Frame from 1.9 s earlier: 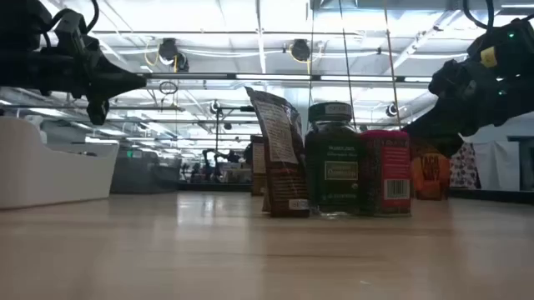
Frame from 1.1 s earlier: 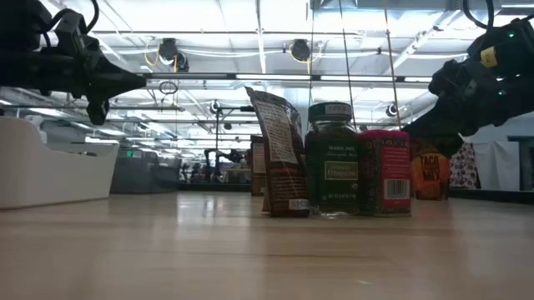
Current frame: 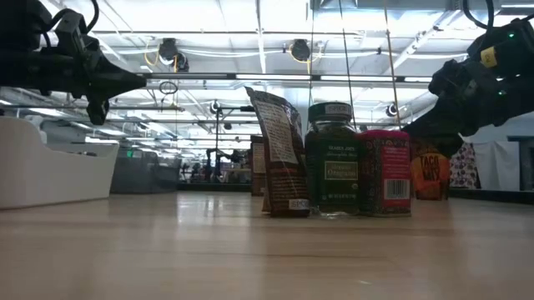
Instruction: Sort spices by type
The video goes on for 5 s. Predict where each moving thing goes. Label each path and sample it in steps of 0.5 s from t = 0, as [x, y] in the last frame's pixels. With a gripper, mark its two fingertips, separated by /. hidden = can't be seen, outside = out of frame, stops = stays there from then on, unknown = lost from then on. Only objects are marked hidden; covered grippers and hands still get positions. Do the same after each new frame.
robot's left gripper: [146, 83]/[146, 83] [146, 83]/[146, 83] [146, 83]/[146, 83] [147, 84]/[147, 83] [148, 84]/[148, 83] [151, 41]/[151, 41] [214, 39]/[214, 39] [253, 80]/[261, 74] [267, 134]/[277, 130] [265, 154]/[272, 154] [268, 155]/[270, 155]
robot's right gripper: [401, 133]/[401, 133] [401, 133]/[401, 133] [400, 130]/[400, 130] [377, 65]/[377, 65] [338, 22]/[338, 22] [320, 21]/[320, 21] [317, 24]/[317, 24] [319, 27]/[319, 27] [323, 39]/[323, 39] [331, 58]/[331, 58] [331, 58]/[331, 58]

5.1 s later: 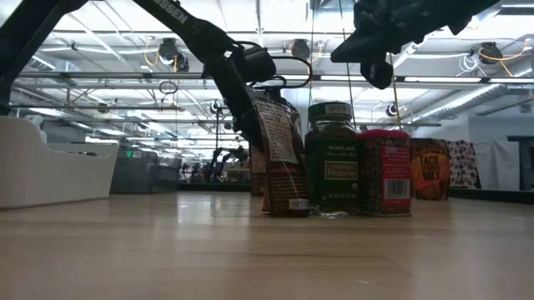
small brown spice pouch: [264, 166] [255, 151] [208, 121] [163, 125] [146, 150] [139, 159] [139, 163] stops
robot's left gripper: [268, 155]/[268, 155] [259, 131]/[259, 131] [213, 98]/[213, 98] [165, 115]/[165, 115] [148, 137]/[148, 137] [142, 141]/[142, 141] [142, 148]/[142, 148] [140, 150]/[146, 150] [145, 136]/[159, 135] [174, 85]/[185, 77] [227, 42]/[231, 22]

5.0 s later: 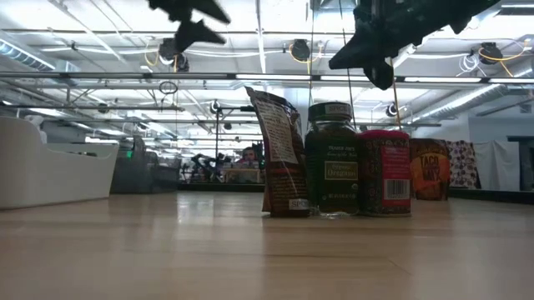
orange taco mix pouch: [430, 169] [430, 169] [430, 169] [430, 169] [430, 169] [430, 169] [430, 169] [430, 169] [428, 167] [427, 160] [400, 110]
robot's left gripper: [227, 42]/[231, 22] [312, 38]/[317, 19] [366, 89]/[375, 78] [391, 119]/[403, 112] [404, 139]/[417, 133] [403, 143]/[417, 137] [409, 143]/[423, 137] [412, 143]/[421, 139] [416, 138]/[417, 138] [421, 134]/[421, 134] [387, 82]/[387, 82]
robot's right gripper: [330, 66]/[330, 66] [382, 47]/[382, 47] [401, 43]/[401, 43] [414, 38]/[414, 38] stops

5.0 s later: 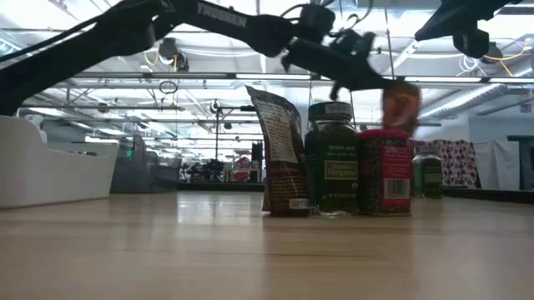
orange taco mix pouch: [400, 110] [323, 92] [244, 69] [190, 104] [160, 126] [156, 139] [159, 154] [164, 165] stops
robot's left gripper: [387, 82]/[387, 82] [316, 66]/[316, 66] [244, 50]/[244, 50] [184, 80]/[184, 80] [160, 103]/[160, 103] [162, 115]/[162, 115] [162, 134]/[162, 134] [161, 144]/[163, 144] [161, 143]/[172, 144] [175, 108]/[188, 105] [229, 50]/[231, 33]

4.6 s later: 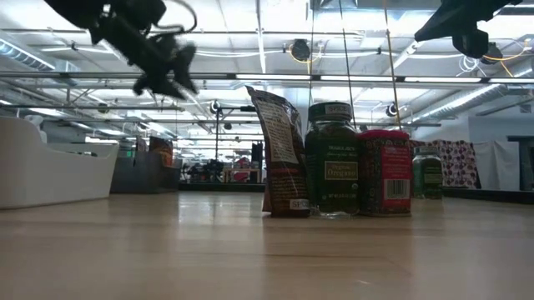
brown pouch with white SPICE label: [282, 154] [282, 154] [282, 154] [282, 154] [282, 154] [282, 154] [272, 145] [232, 98] [185, 89] [145, 117] [131, 140]
robot's left gripper: [190, 98]/[200, 92] [234, 40]/[234, 19] [266, 42]/[272, 16] [277, 89]/[294, 66] [276, 106]/[295, 85] [279, 144]/[299, 127] [289, 136]/[290, 135] [244, 88]/[244, 88] [191, 78]/[191, 78] [145, 109]/[145, 109] [132, 142]/[132, 142]
robot's right gripper: [414, 39]/[414, 39] [413, 40]/[413, 40] [407, 44]/[407, 44] [406, 44]/[406, 45] [405, 45]/[405, 49] [409, 50]/[409, 54] [409, 50]/[409, 54] [403, 48]/[403, 53] [373, 39]/[374, 44] [357, 47]/[359, 52] [356, 50]/[357, 55]

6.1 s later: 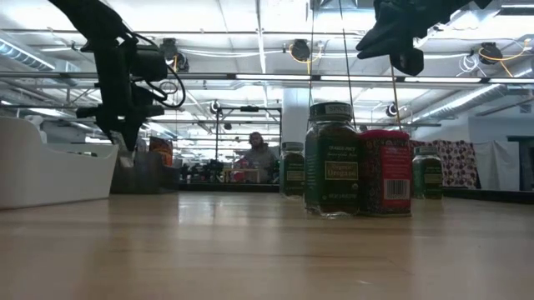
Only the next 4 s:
robot's left gripper: [123, 152]/[132, 152] [136, 128]/[149, 128] [174, 90]/[183, 84] [249, 30]/[251, 13] outside outside outside outside outside
robot's right gripper: [356, 50]/[357, 55] [356, 50]/[357, 55] [356, 50]/[358, 55] [361, 54]/[362, 59] [363, 12]/[362, 18] outside outside outside outside

